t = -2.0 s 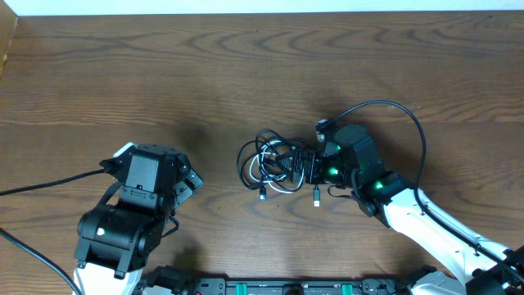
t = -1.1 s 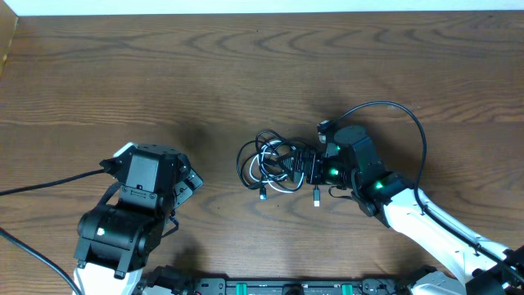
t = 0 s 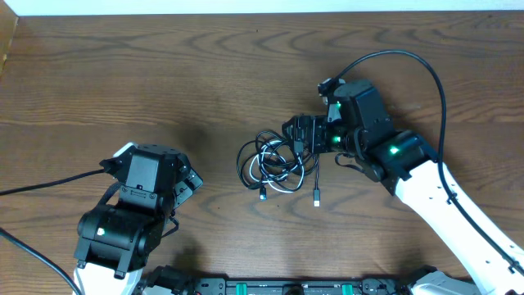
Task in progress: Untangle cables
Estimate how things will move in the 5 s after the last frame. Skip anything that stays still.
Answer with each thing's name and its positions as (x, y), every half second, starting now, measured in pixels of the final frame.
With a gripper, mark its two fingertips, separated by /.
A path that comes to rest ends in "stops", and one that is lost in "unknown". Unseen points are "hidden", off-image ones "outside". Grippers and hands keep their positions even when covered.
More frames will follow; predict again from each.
black cable: (276, 161) (276, 161) (276, 161) (276, 161) (273, 161) (270, 159) (282, 148) (276, 161) (277, 178) (278, 182) (278, 177)
white cable: (273, 166) (273, 166) (273, 166) (273, 166) (273, 165) (270, 162) (281, 145) (268, 159) (270, 176) (276, 183) (273, 179)
robot's left gripper: (149, 198)/(185, 168) (149, 198)/(185, 168) (149, 198)/(185, 168) (149, 198)/(185, 168) (149, 198)/(185, 168) (149, 192)/(185, 162) (159, 185)/(191, 155) (208, 150)/(242, 145) (236, 142)/(241, 143) (215, 137)/(252, 143) (211, 151)/(245, 161)
robot's right gripper: (285, 127)/(321, 125) (286, 122)/(324, 119) (285, 122)/(322, 119) (289, 146)/(317, 144) (298, 151)/(308, 150) (297, 153)/(297, 153) (301, 128)/(301, 128) (292, 139)/(292, 139) (287, 154)/(287, 154) stops

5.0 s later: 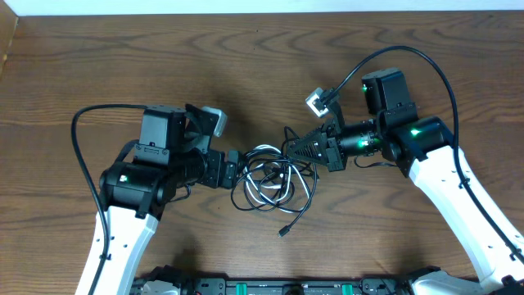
black cable: (278, 177) (277, 177) (276, 178) (275, 178) (277, 170) (273, 161) (258, 145) (199, 159) (222, 151) (236, 152) (241, 157)
white cable: (273, 179) (273, 177) (272, 176) (271, 175) (269, 168) (266, 158) (250, 146) (206, 170) (222, 168) (235, 169) (242, 170)
robot's left gripper: (211, 151)/(245, 161) (222, 155)/(239, 160) (227, 153)/(250, 160) (227, 151)/(251, 159) (217, 142)/(241, 145) (243, 137)/(245, 137) (210, 131)/(212, 130) (197, 132)/(198, 132) (203, 127)/(204, 126) (208, 128)/(208, 127) (221, 133)/(221, 131)
robot's right gripper: (290, 151)/(290, 151) (288, 155)/(288, 155) (288, 157)/(288, 157) (288, 157)/(288, 157) (287, 158)/(287, 158) (287, 159)/(287, 159) (337, 149)/(340, 149) (327, 148)/(345, 150) (282, 170)/(301, 162) (269, 177)/(290, 160) (273, 156)/(285, 147)

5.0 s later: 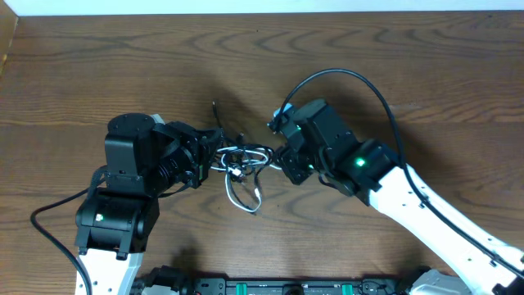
black cable: (241, 157) (237, 147) (283, 136) (287, 151) (291, 166) (298, 180) (317, 189) (331, 197) stops
white cable: (242, 170) (237, 166) (307, 146) (308, 153) (308, 160) (313, 169) (334, 183) (344, 197) stops
robot's left gripper: (221, 133)/(221, 131) (233, 131)/(233, 129) (229, 135)/(230, 133) (196, 152)/(213, 129) (224, 134)/(254, 133) (287, 150)/(300, 157) (296, 157)/(297, 157) (289, 153)/(290, 154) (267, 142)/(268, 142) (256, 141)/(257, 141) (226, 150)/(253, 148)
robot's right gripper: (273, 156)/(285, 147) (266, 144)/(266, 144) (349, 123)/(349, 123) (328, 126)/(328, 126) (318, 133)/(318, 133) (324, 132)/(324, 132) (314, 145)/(348, 150) (315, 146)/(350, 150) (315, 146)/(350, 150) (315, 146)/(350, 150) (317, 134)/(352, 138)

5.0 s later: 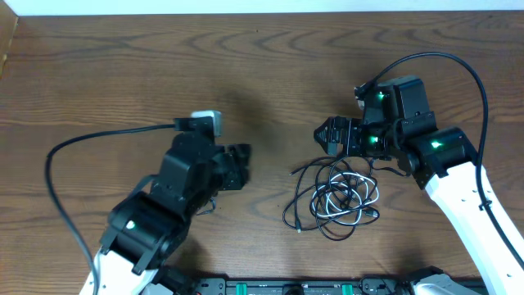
black cable: (331, 197) (331, 197) (331, 197) (308, 174) (287, 170) (300, 143) (255, 116) (255, 116) (256, 116) (260, 115) (264, 126)
white cable: (344, 197) (344, 197) (344, 197) (316, 179) (284, 166) (303, 144) (260, 110) (260, 110) (261, 110) (264, 112) (266, 124)
robot's left gripper: (226, 150)/(253, 148) (235, 158)/(275, 155) (211, 162)/(253, 157) (202, 164)/(245, 158) (177, 160)/(221, 145) (178, 160)/(220, 144) (186, 155)/(227, 138) (206, 145)/(235, 122) (210, 140)/(237, 124) (217, 132)/(239, 120) (232, 135)/(233, 134)
robot's right gripper: (317, 134)/(352, 138) (317, 163)/(353, 176) (305, 166)/(332, 177) (295, 144)/(295, 144) (298, 161)/(298, 161) (299, 130)/(301, 129) (306, 139)/(338, 143) (344, 141)/(377, 152) (345, 144)/(378, 155) (345, 144)/(378, 155) (339, 142)/(365, 151)

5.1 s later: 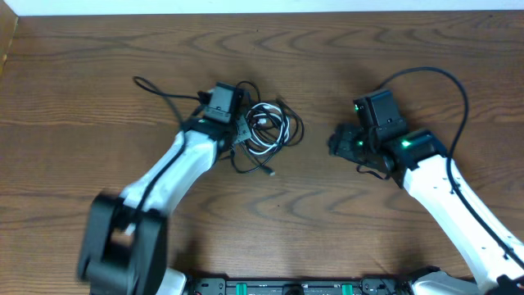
black cable: (264, 129) (261, 134) (266, 134) (269, 139) (272, 143) (268, 145) (258, 151) (238, 144) (225, 127) (229, 124) (231, 123)
white cable: (266, 127) (264, 134) (269, 138) (274, 142) (281, 144) (299, 120) (354, 129) (335, 132) (270, 157) (244, 145) (246, 143)
robot's left gripper: (232, 129)/(234, 129) (240, 119)/(241, 119) (245, 121)/(247, 121) (257, 125)/(258, 125) (260, 127)/(261, 127) (210, 149)/(211, 149) (172, 153)/(173, 152) (142, 162)/(143, 160) (165, 134)/(166, 132) (188, 126)/(188, 124) (197, 125)/(196, 124)
robot's right gripper: (330, 140)/(352, 148) (306, 145)/(321, 148) (306, 130)/(323, 132) (291, 133)/(306, 125) (299, 131)/(299, 131) (376, 86)/(376, 86) (468, 97)/(468, 97) (465, 100)/(465, 100) (417, 98)/(434, 106) (305, 134)/(327, 129) (249, 167)/(265, 148)

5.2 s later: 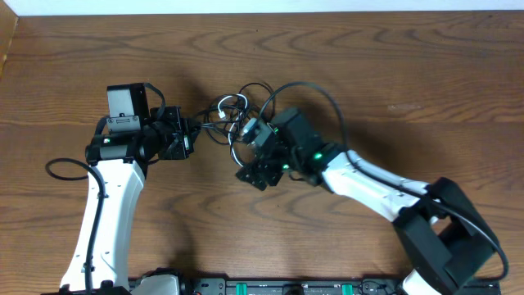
black cable: (232, 122) (232, 122) (232, 121) (239, 126) (215, 135) (201, 140) (204, 142) (202, 146) stops
white cable: (246, 142) (249, 141) (252, 139) (273, 138) (287, 146) (268, 148) (248, 143) (246, 139) stops
robot's left gripper: (197, 125)/(197, 124) (198, 125)/(197, 124) (198, 125)/(197, 124) (183, 125)/(183, 123) (119, 122)/(119, 121) (111, 137)/(111, 135) (127, 157)/(127, 156) (138, 181)/(137, 179) (148, 180)/(147, 179) stops
robot's right gripper: (236, 176)/(251, 155) (237, 174)/(249, 159) (239, 176)/(248, 168) (278, 158)/(278, 158) (384, 119)/(384, 119) (409, 123)/(410, 123) (291, 146)/(306, 140) (223, 179)/(239, 167) (217, 157)/(233, 147) (216, 144)/(232, 136) (212, 133)/(214, 132)

